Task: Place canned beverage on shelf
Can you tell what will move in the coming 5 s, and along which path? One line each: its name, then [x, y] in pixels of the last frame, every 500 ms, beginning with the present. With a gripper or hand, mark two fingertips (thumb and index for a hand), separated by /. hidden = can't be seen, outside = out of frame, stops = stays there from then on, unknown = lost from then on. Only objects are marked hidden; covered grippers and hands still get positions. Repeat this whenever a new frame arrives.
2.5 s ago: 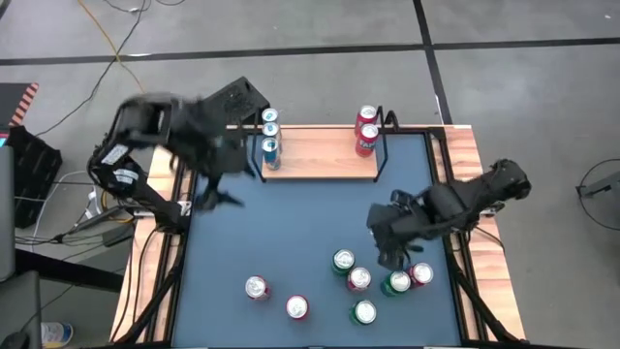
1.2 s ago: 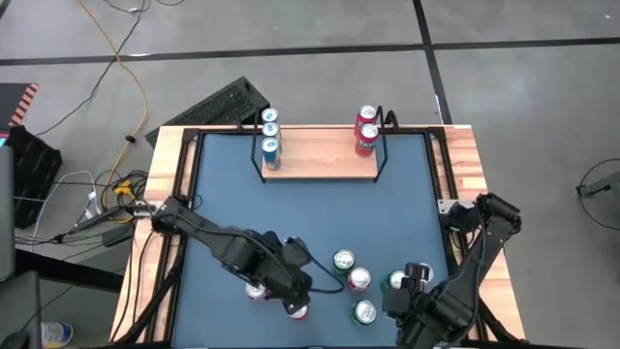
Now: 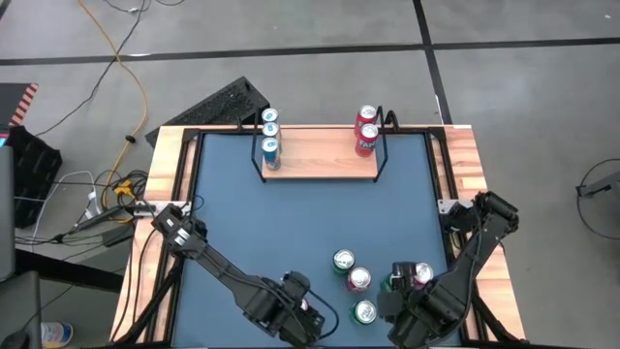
red soda can: [297, 308] [299, 308] [302, 308] [307, 298] [324, 252] [324, 203] [323, 177] [322, 166] [318, 160] [313, 159] [311, 157]
hand on the left: outside outside outside outside outside outside outside [283, 347]/[273, 340] [297, 344]/[272, 338] [302, 339]/[269, 335] [299, 336]/[278, 330]
robot's left gripper: [289, 300]/[309, 314] [287, 304]/[306, 317] [291, 303]/[307, 315] [299, 302]/[310, 320] [318, 256]/[319, 278] [320, 188]/[311, 206] [327, 152]/[317, 168] [324, 150]/[314, 164] [321, 148]/[311, 163] [315, 145]/[306, 160] [314, 144]/[306, 159]
robot's right gripper: [398, 311]/[396, 291] [398, 315]/[395, 294] [395, 315]/[393, 294] [397, 308]/[392, 287] [402, 268]/[399, 245] [384, 216]/[388, 195] [374, 183]/[381, 164] [374, 161]/[377, 143] [375, 149]/[378, 132] [376, 145]/[379, 129] [377, 140]/[380, 123]

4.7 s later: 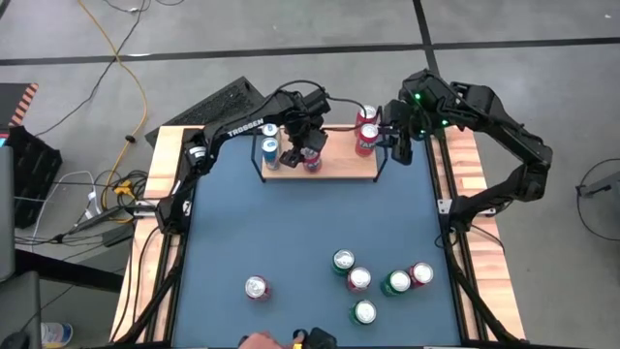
hand on the left: [299, 338]/[267, 334] [299, 334]/[286, 328] [303, 340]/[290, 336] [306, 345]/[294, 342] [306, 347]/[297, 338] [307, 347]/[297, 336] [309, 347]/[300, 335] outside outside outside outside
robot's left gripper: [313, 147]/[305, 161] [313, 143]/[305, 158] [314, 142]/[307, 157] [315, 145]/[309, 160] [315, 143]/[310, 162] [317, 140]/[312, 161] [319, 129]/[316, 152] [287, 136]/[291, 161] [266, 132]/[275, 156] [266, 135]/[274, 161] [262, 137]/[270, 163]
robot's right gripper: [376, 143]/[379, 127] [377, 140]/[380, 124] [377, 140]/[379, 123] [375, 138]/[378, 121] [375, 138]/[378, 121] [375, 138]/[378, 121] [374, 137]/[377, 120] [349, 131]/[350, 116] [317, 149]/[317, 129] [313, 161]/[308, 141] [314, 159]/[308, 139]

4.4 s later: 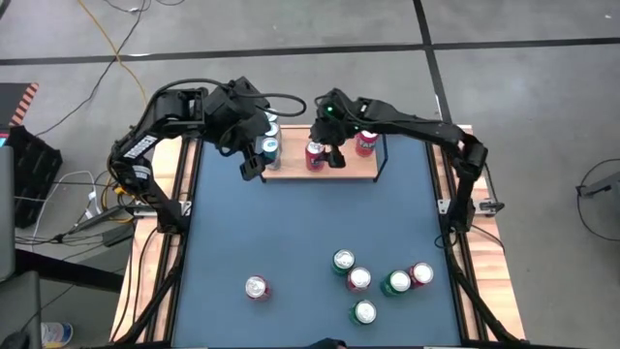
red soda can: [315, 156] [315, 156] [315, 156] [316, 156] [332, 155] [352, 156] [361, 164] [364, 162] stops
robot's right gripper: [313, 161]/[309, 140] [313, 159]/[307, 139] [316, 158]/[309, 139] [315, 158]/[310, 142] [322, 152]/[323, 137] [352, 151]/[355, 135] [358, 163]/[362, 147] [359, 159]/[363, 143] [361, 161]/[365, 145] [362, 162]/[365, 146] [365, 164]/[368, 146]

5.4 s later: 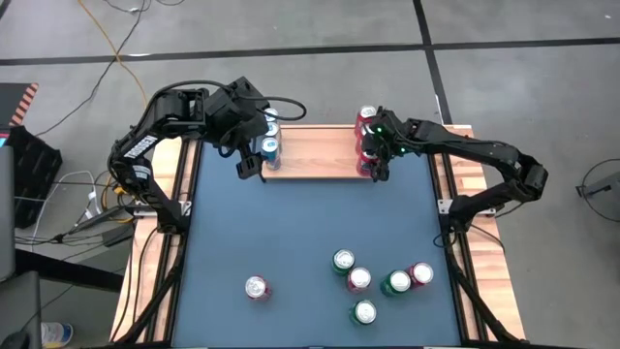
green soda can: [343, 262] [343, 262] [343, 262] [343, 262] [343, 262] [343, 262] [343, 262] [343, 262] [343, 262] [342, 255] [340, 228]
robot's left gripper: [261, 131]/[269, 158] [261, 131]/[269, 158] [269, 153]/[273, 179] [271, 192]/[269, 215] [330, 204]/[323, 229] [355, 234]/[345, 260] [356, 249]/[345, 272] [356, 250]/[345, 272] [352, 249]/[342, 271] [351, 248]/[345, 267] [346, 215]/[345, 235]
robot's right gripper: [365, 165]/[369, 145] [369, 160]/[372, 139] [376, 165]/[379, 141] [400, 229]/[403, 204] [410, 247]/[415, 222] [416, 262]/[420, 235] [413, 264]/[418, 239] [412, 265]/[418, 240] [412, 264]/[418, 239] [412, 264]/[418, 239] [408, 260]/[414, 235]

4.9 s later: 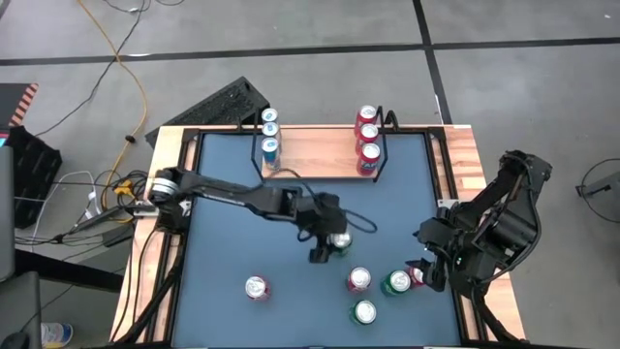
green soda can: [340, 242] [338, 174] [333, 142] [336, 132] [340, 130] stops
hand on the left: outside outside outside [310, 346]/[294, 334] [308, 343]/[289, 326] [310, 340]/[290, 316] [311, 339]/[289, 314] [315, 340]/[289, 311] [321, 341]/[289, 308] [320, 341]/[289, 308] [315, 341]/[286, 313]
robot's left gripper: [346, 228]/[344, 248] [339, 157]/[342, 175] [333, 126]/[337, 143] [336, 117]/[339, 133] [345, 115]/[347, 130] [346, 116]/[346, 131] [346, 116]/[346, 132] [348, 115]/[348, 132] [346, 108]/[347, 125] [346, 108]/[347, 125] [344, 103]/[347, 120]
robot's right gripper: [408, 261]/[415, 236] [403, 252]/[412, 229] [390, 232]/[404, 212] [386, 220]/[400, 200] [383, 208]/[397, 188] stops

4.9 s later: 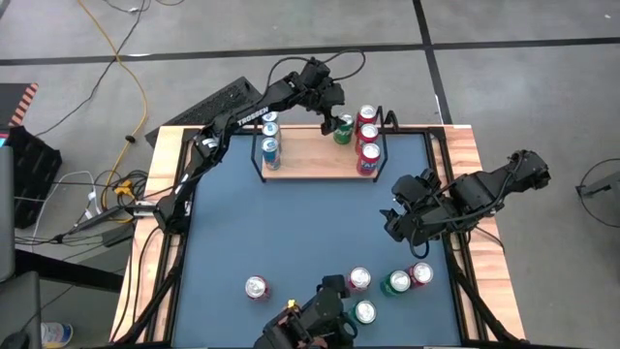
green soda can: [396, 283] [396, 283] [396, 283] [396, 283] [396, 283] [396, 283] [396, 283] [392, 278] [379, 250] [354, 221] [340, 212]
hand on the left: [319, 339]/[289, 308] [298, 347]/[273, 331] outside outside outside outside outside outside outside outside outside
robot's left gripper: [345, 104]/[347, 121] [342, 98]/[343, 117] [331, 161]/[314, 185] [327, 218]/[310, 245] [328, 242]/[316, 274] [325, 249]/[312, 281] [324, 242]/[313, 274] [321, 232]/[311, 263] [314, 214]/[304, 242] [314, 189]/[304, 215] [306, 173]/[297, 196]
robot's right gripper: [382, 208]/[397, 189] [381, 209]/[396, 190] [391, 240]/[401, 218] [399, 282]/[403, 255] [404, 295]/[403, 268] [400, 294]/[401, 268] [396, 295]/[397, 271] [394, 285]/[395, 269] [375, 239]/[376, 224] [353, 216]/[354, 202] [337, 213]/[337, 197]

